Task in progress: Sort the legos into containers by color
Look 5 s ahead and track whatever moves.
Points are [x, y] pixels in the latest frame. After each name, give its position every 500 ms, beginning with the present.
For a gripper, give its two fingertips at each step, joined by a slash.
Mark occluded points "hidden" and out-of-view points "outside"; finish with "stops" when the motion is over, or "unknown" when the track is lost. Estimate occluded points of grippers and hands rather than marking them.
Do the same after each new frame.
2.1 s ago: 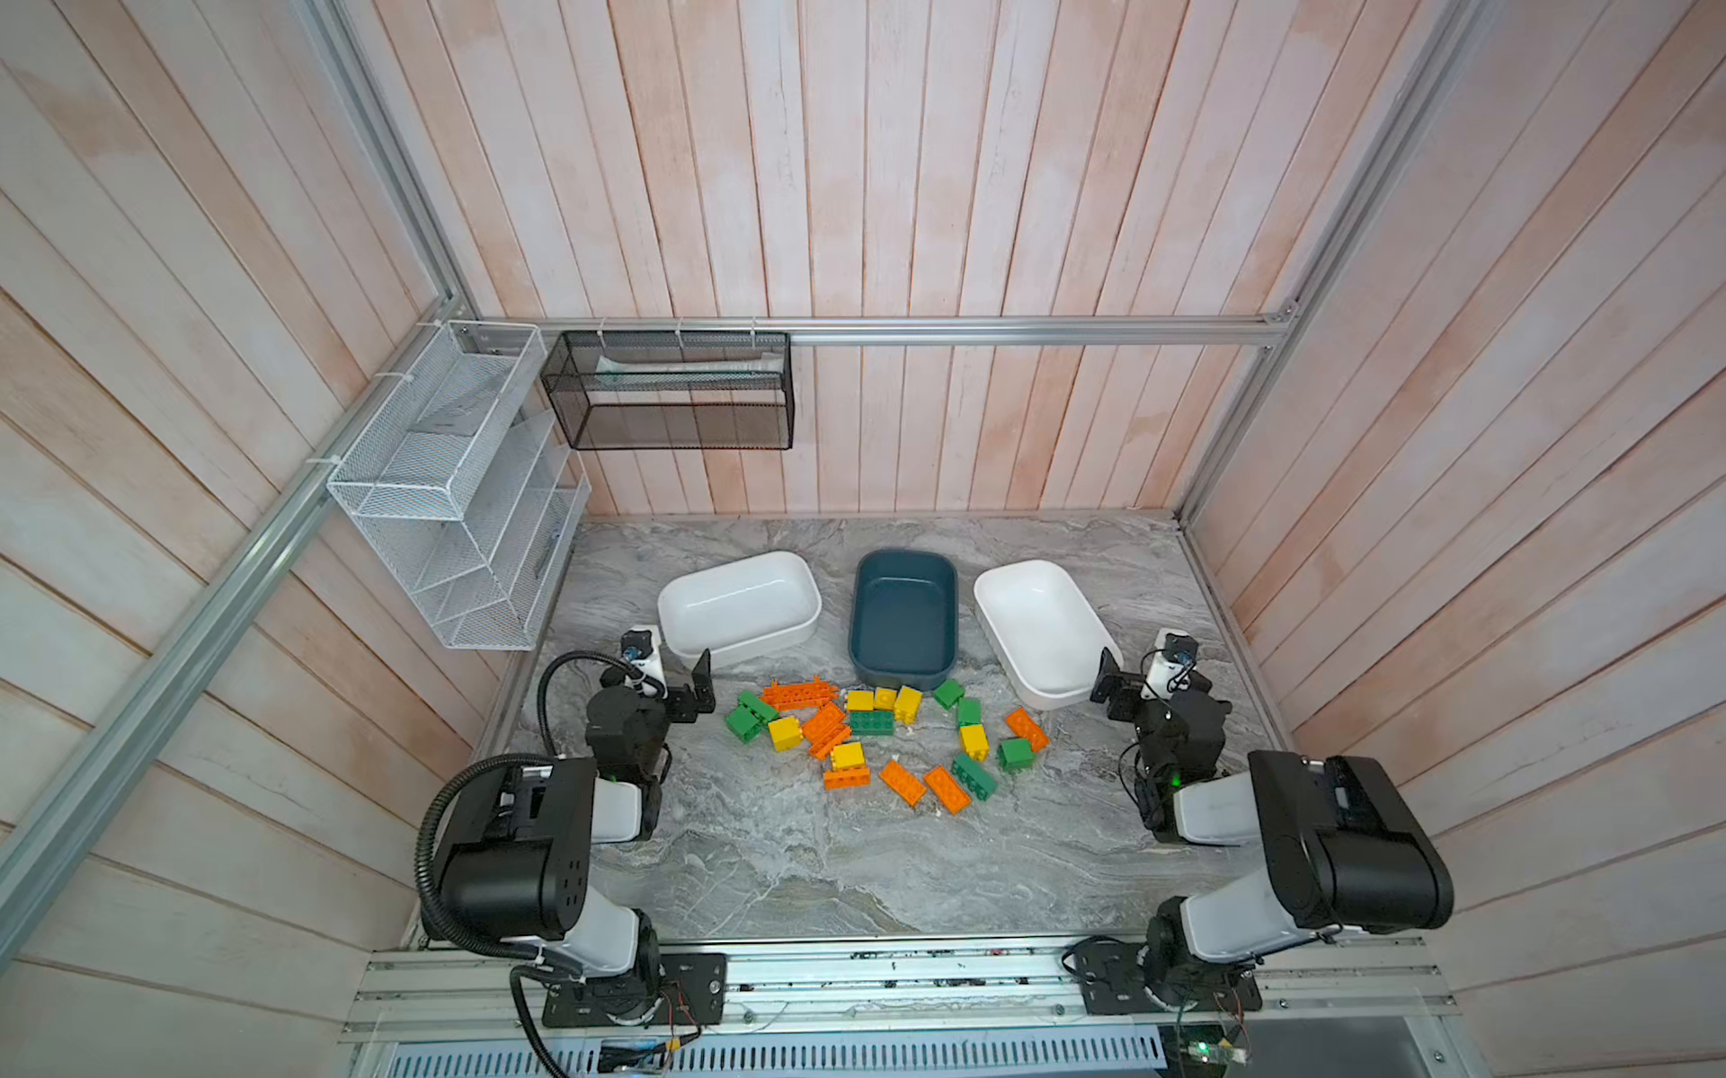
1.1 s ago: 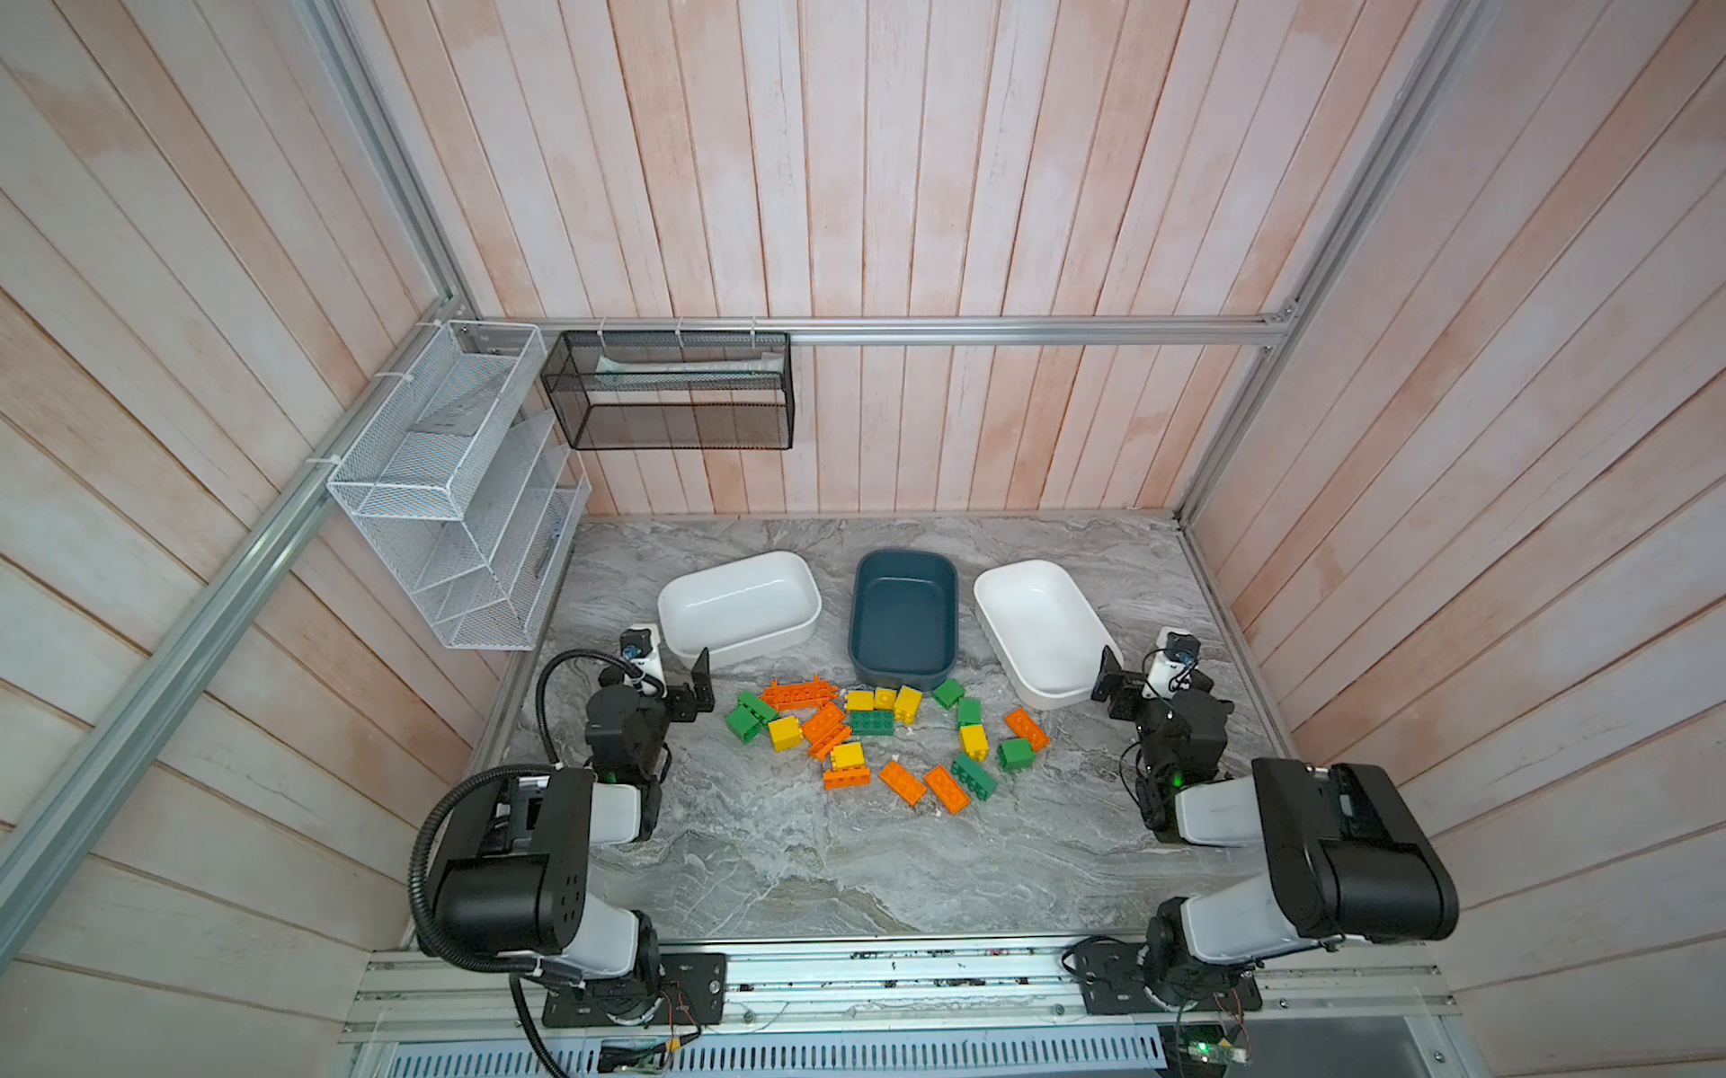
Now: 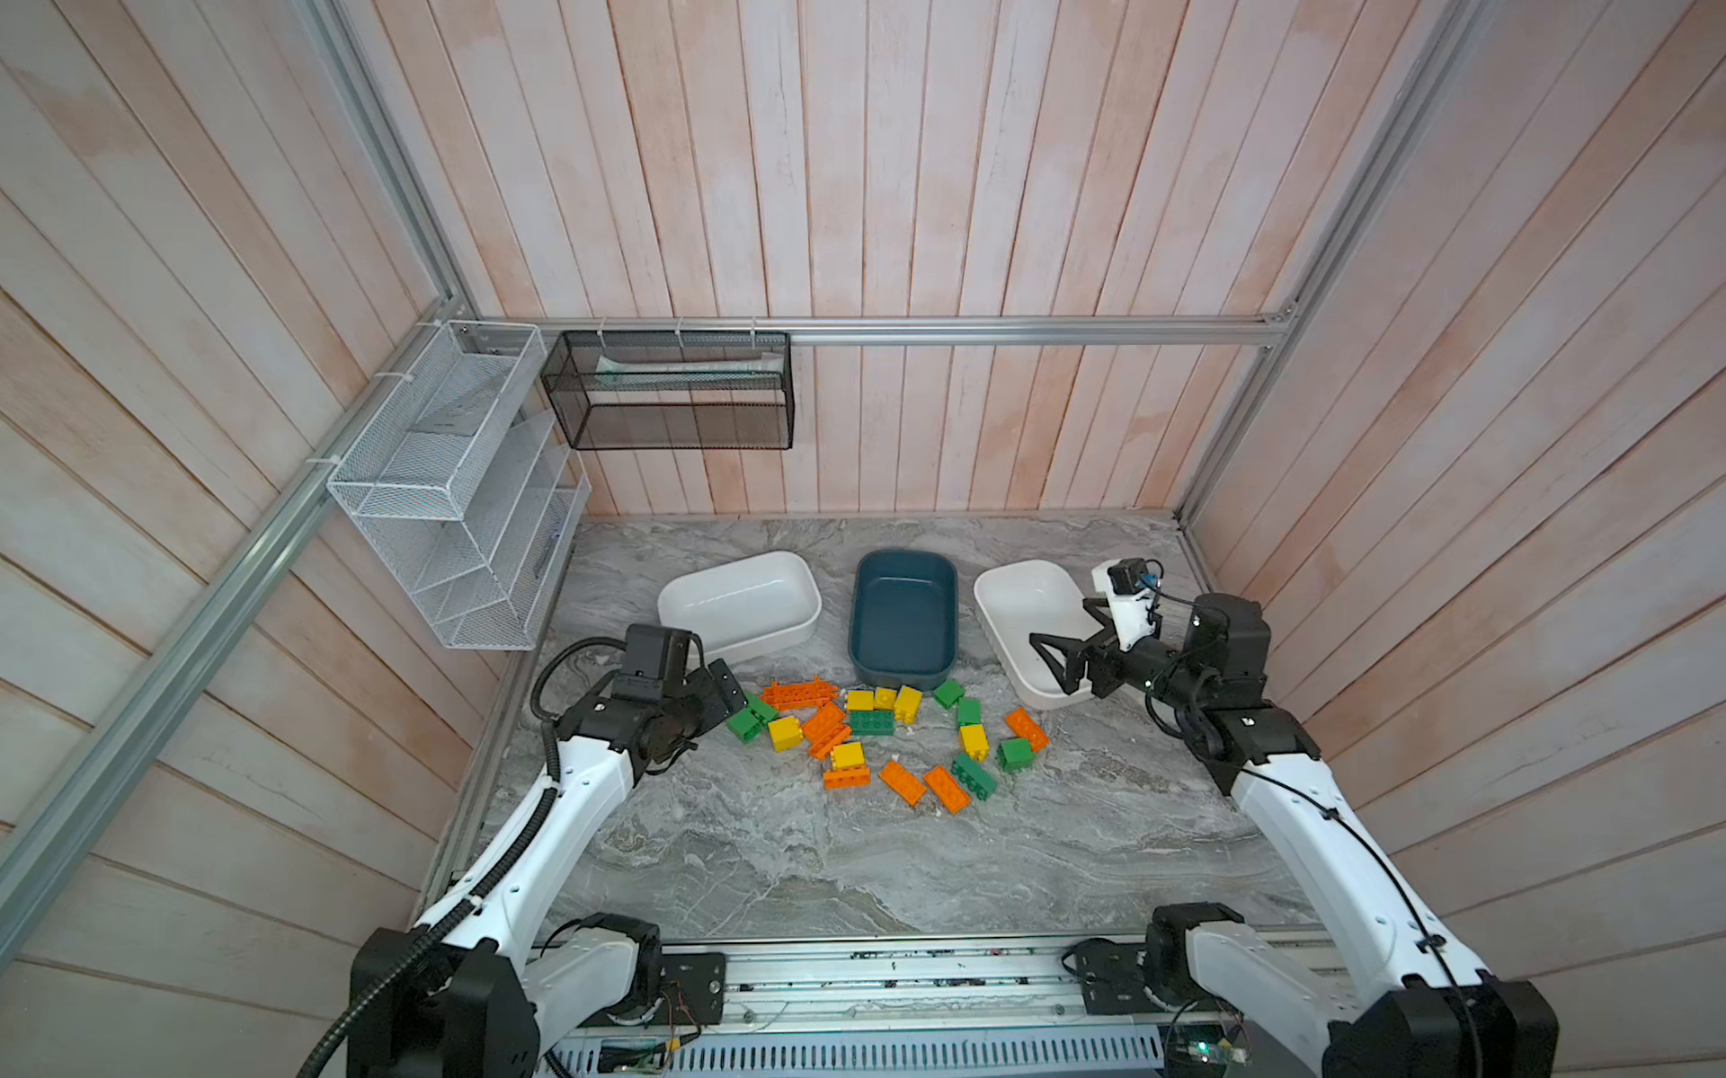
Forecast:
small green brick: [742, 722] [742, 722] [742, 722] hidden hidden hidden hidden [715, 636] [715, 636] hidden [712, 628]
robot's left gripper: [683, 724]/[737, 688] [706, 751]/[748, 718] [722, 734]/[752, 712] [725, 738]/[753, 718] [726, 739]/[747, 726] [724, 680]/[744, 670] [714, 616]/[734, 611] [697, 617]/[730, 611] [701, 642]/[745, 622] [731, 720]/[763, 690] [741, 720]/[765, 699]
robot's right gripper: [1033, 636]/[1084, 605] [1005, 664]/[1051, 628] stops

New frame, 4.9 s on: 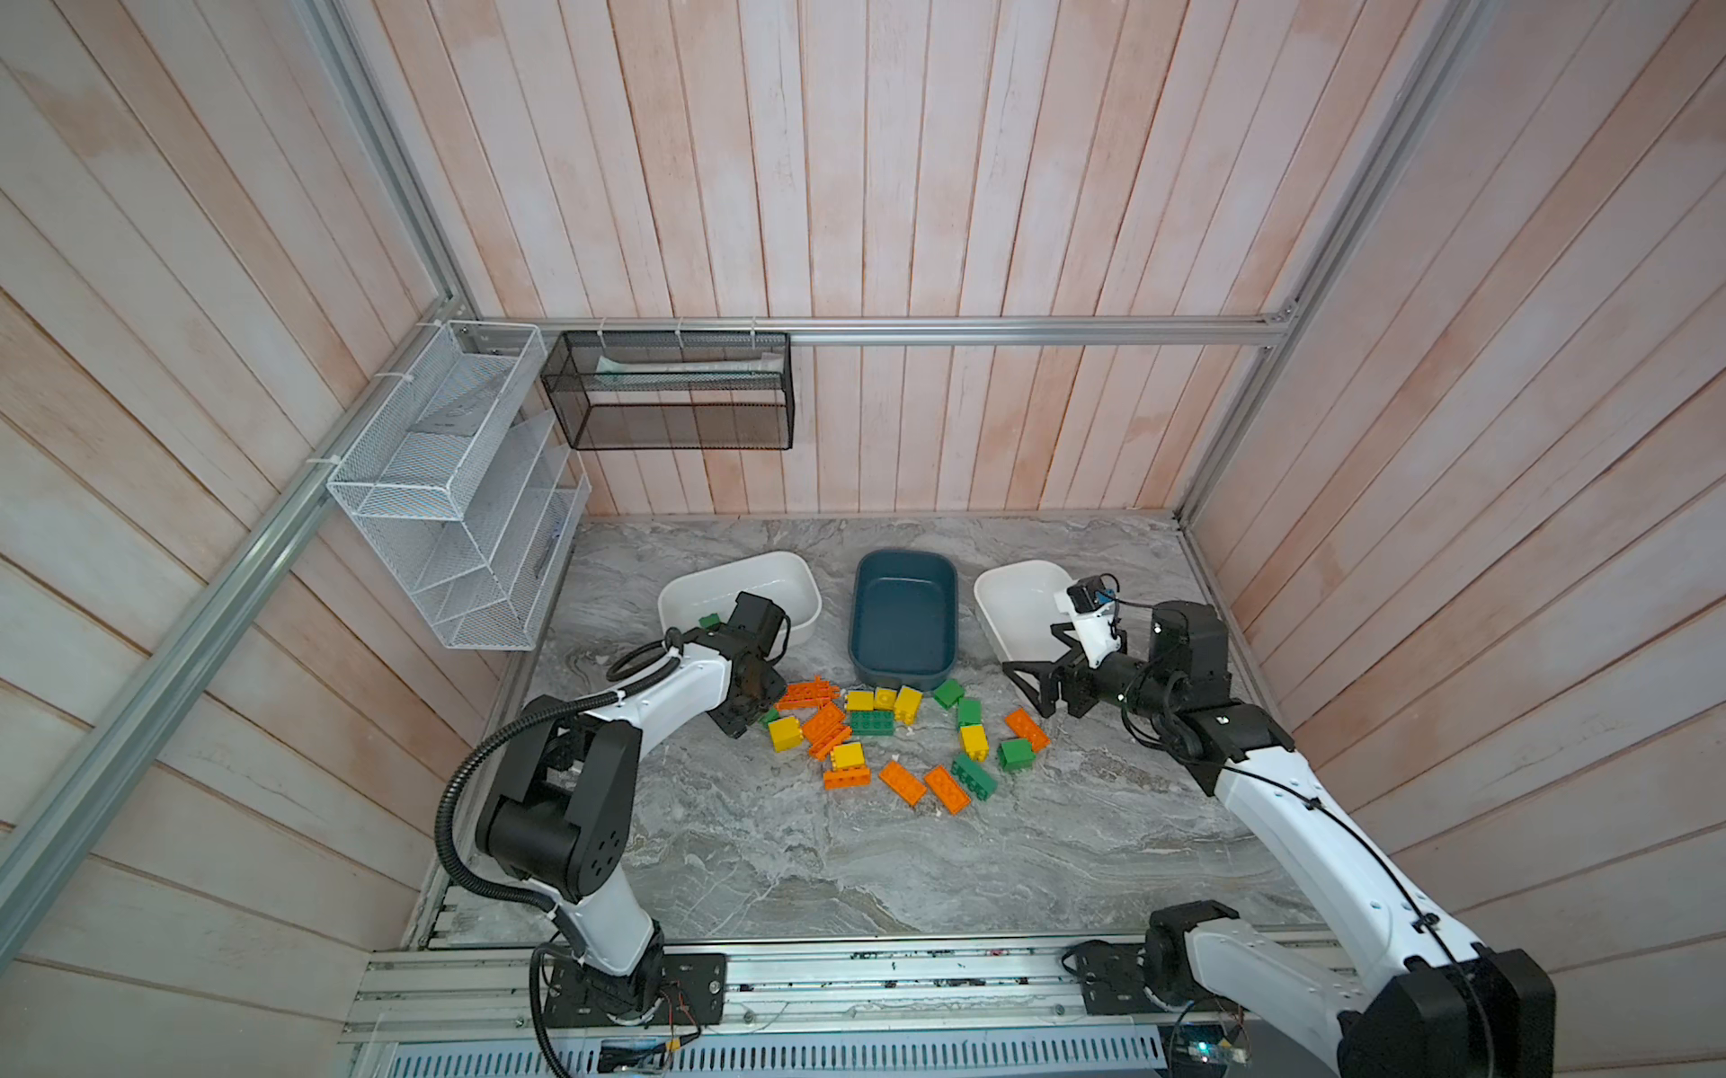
long green brick: [758, 706] hidden hidden hidden hidden [736, 625] [736, 625] hidden hidden hidden hidden
robot's left gripper: [741, 720]/[765, 696] [736, 732]/[756, 716] [740, 725]/[751, 718] [737, 624]/[751, 617] [730, 611]/[743, 607] [719, 614]/[749, 604] [751, 617]/[802, 621] [775, 650]/[801, 681] [795, 665]/[810, 702] [792, 683]/[802, 710] [799, 680]/[805, 697]

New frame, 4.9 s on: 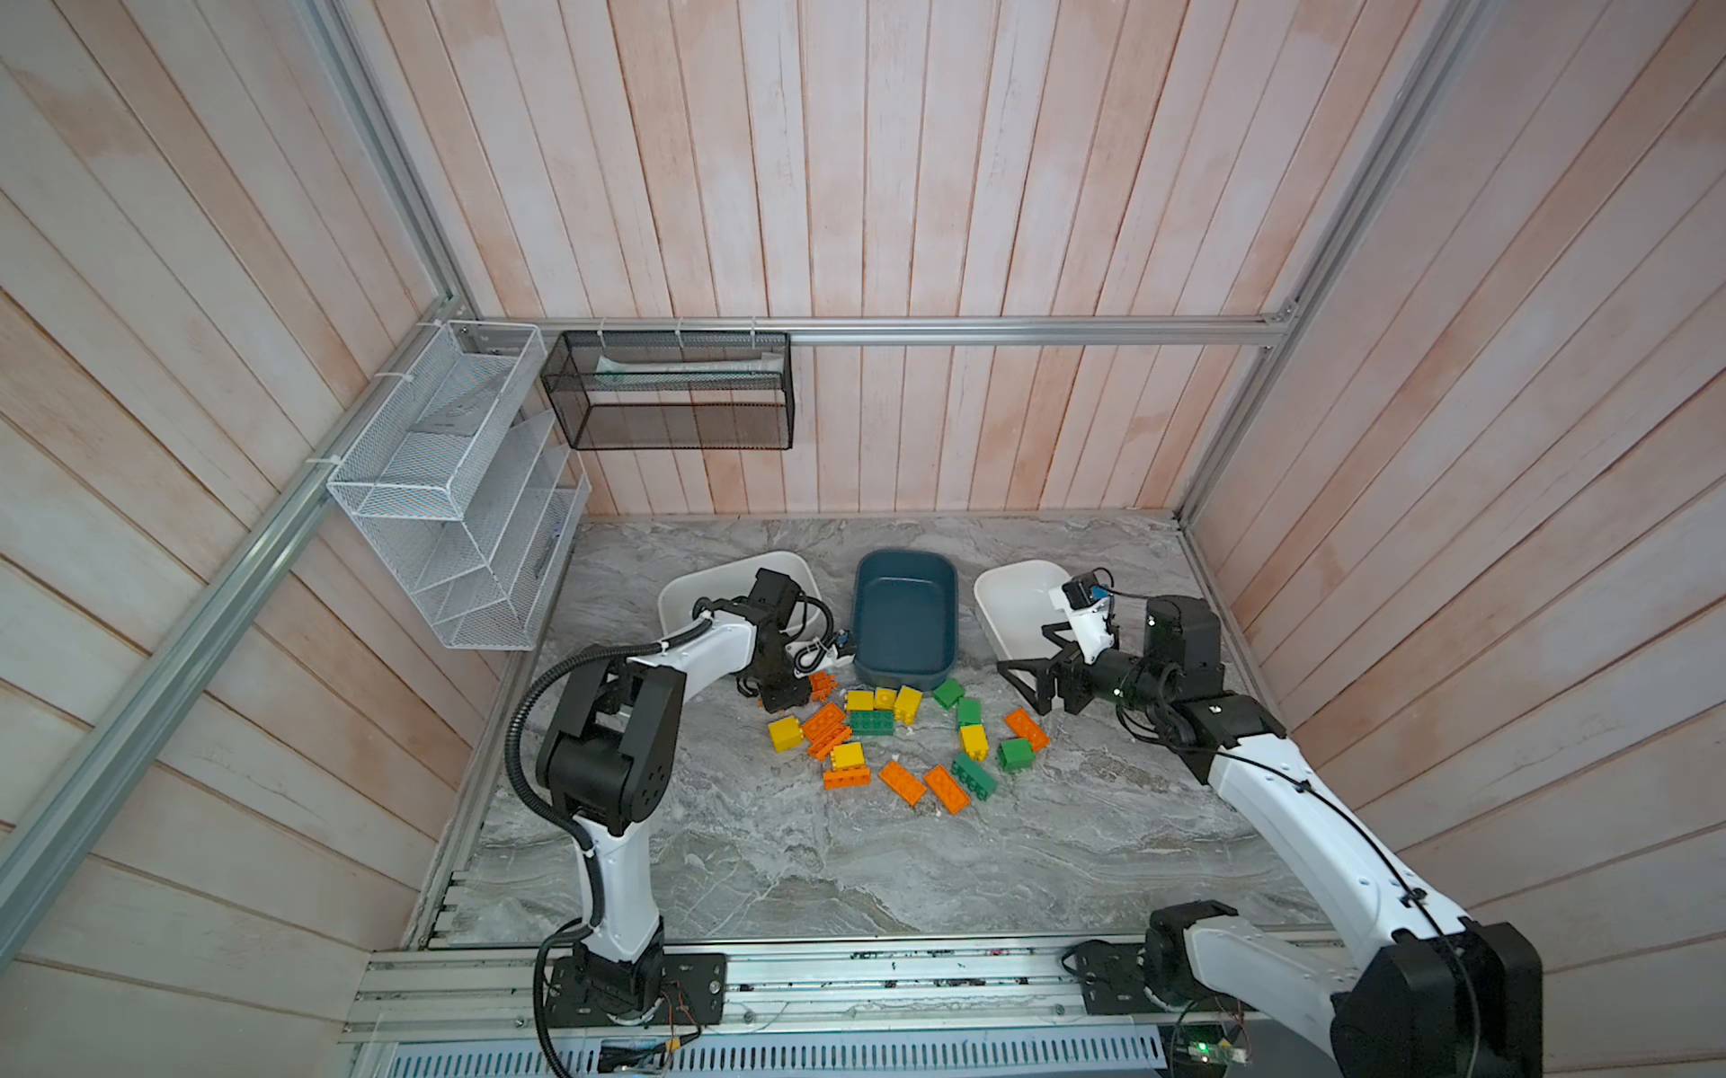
long orange lego chassis: [798, 693] [809, 623] [864, 616] [890, 617] [892, 619] [893, 620] [893, 620] [893, 620] [893, 620] [893, 620] hidden
square yellow brick: [785, 733] [785, 733] [785, 733] [785, 733] [785, 733] [785, 733] hidden hidden hidden [906, 631] [998, 601]
robot's left gripper: [798, 685]/[804, 702] [807, 619]/[820, 634] [883, 603]/[901, 609] [885, 607]/[904, 609] [867, 607]/[913, 614] [791, 662]/[829, 692] [778, 696]/[806, 733] [775, 726]/[794, 755] [790, 716]/[801, 731] [893, 635]/[910, 644] [987, 611]/[1006, 613]
robot's right gripper: [1000, 665]/[1043, 632] [1000, 664]/[1043, 631] [1008, 659]/[1053, 629] [1014, 656]/[1060, 627] [1018, 654]/[1065, 625] [1016, 656]/[1061, 625] [1015, 657]/[1059, 626] [1015, 662]/[1059, 631] [1016, 663]/[1060, 632] [1034, 645]/[1083, 619] [1066, 619]/[1123, 599]

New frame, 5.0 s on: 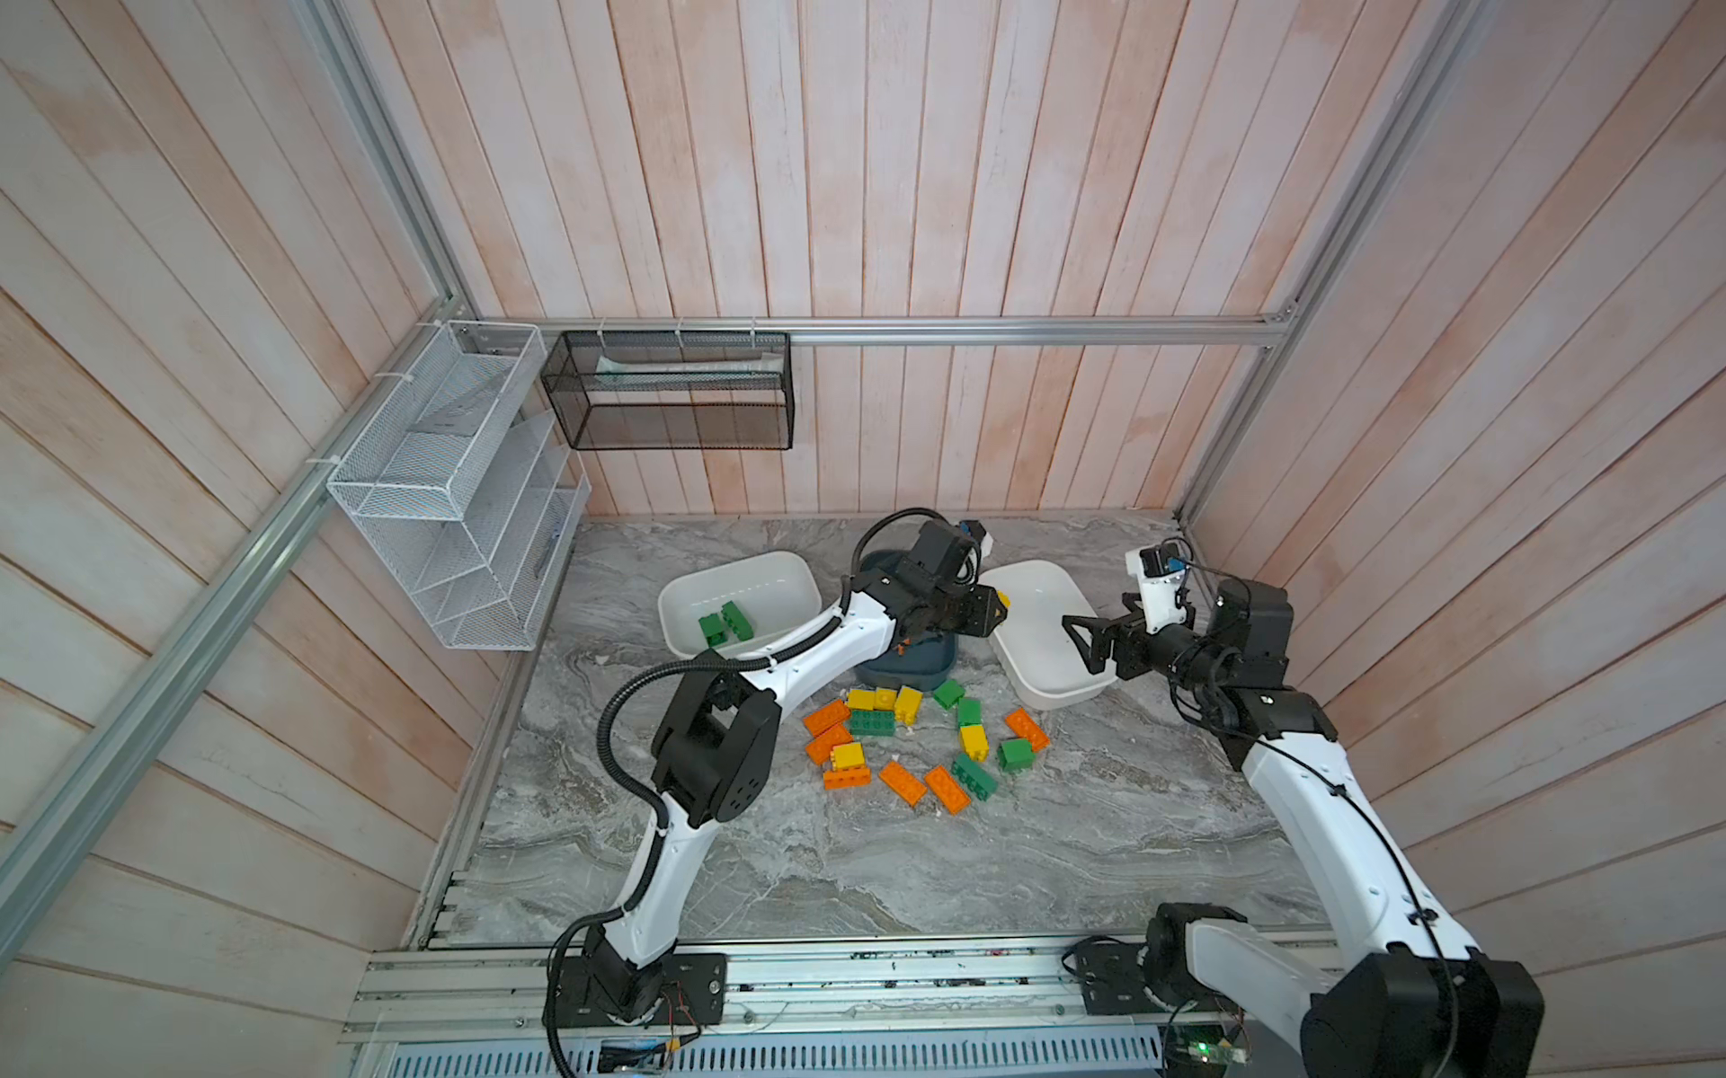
robot's left gripper: [987, 611]/[1006, 613] [1007, 601]/[1025, 603] [1001, 587]/[1032, 594] [969, 581]/[1013, 602] [825, 677]/[859, 703] [795, 704]/[819, 730] [784, 709]/[806, 736] [794, 717]/[816, 745] [807, 711]/[830, 736] [825, 707]/[837, 719] [810, 700]/[825, 710]

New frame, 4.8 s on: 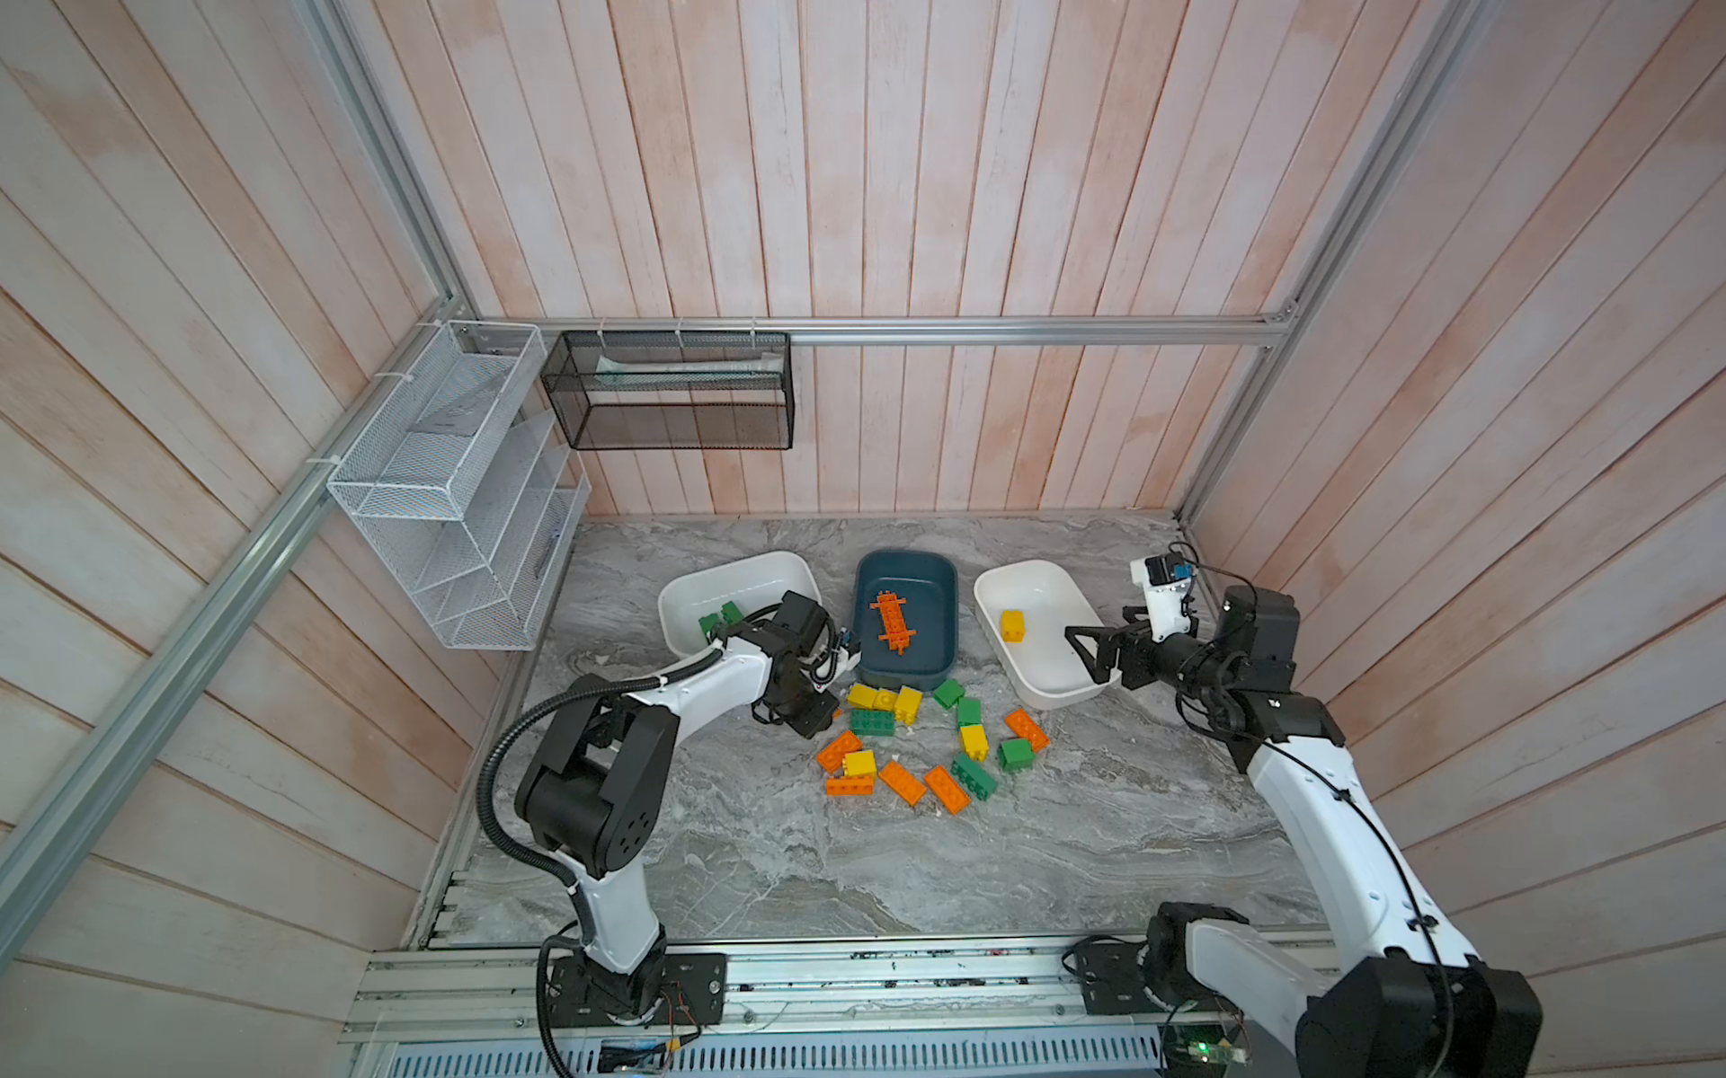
orange brick: hidden [860, 636] [895, 608] hidden [933, 612] stops
robot's left gripper: [813, 713]/[827, 724] [836, 649]/[853, 655] [891, 614]/[909, 614] [916, 600]/[934, 599] [915, 586]/[954, 585] [858, 630]/[902, 641] [813, 717]/[849, 736] [831, 730]/[864, 752] [827, 710]/[860, 730] [823, 736]/[854, 757] [826, 743]/[853, 762]

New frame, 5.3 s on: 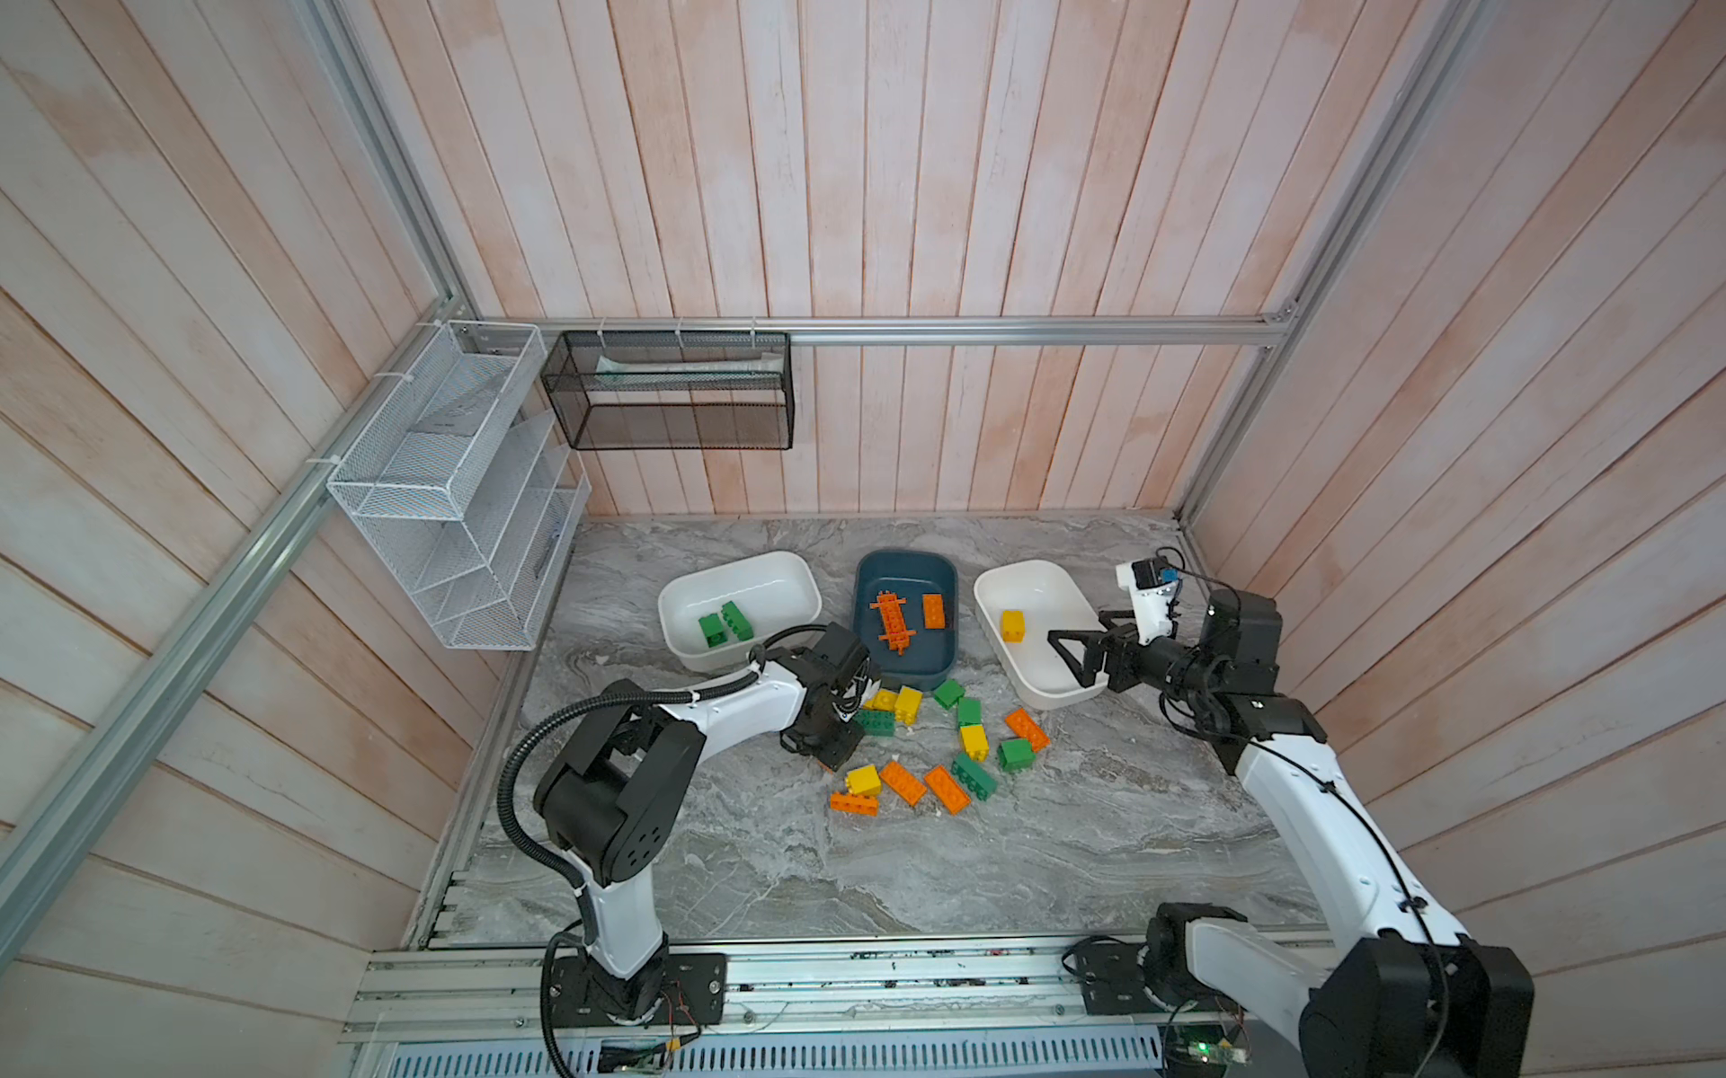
orange brick: hidden [836, 741] hidden hidden hidden [925, 644] stops
orange brick: [855, 803] [855, 803] [855, 803] [855, 803] [855, 803] [855, 803] [855, 803] [855, 803] [858, 806] [868, 790] [890, 706]
robot's left gripper: [825, 741]/[848, 759] [831, 731]/[848, 743] [900, 617]/[917, 626] [926, 629]/[946, 636] [902, 625]/[944, 636] [856, 747]/[887, 777] [830, 798]/[844, 835] [839, 789]/[847, 815] [846, 812]/[852, 835] [857, 813]/[859, 822] [898, 681]/[903, 688]
robot's right gripper: [1051, 634]/[1100, 617] [1050, 636]/[1097, 618] [1030, 644]/[1070, 625] [1018, 648]/[1055, 627] [1017, 650]/[1055, 628] [1012, 653]/[1049, 631] stops

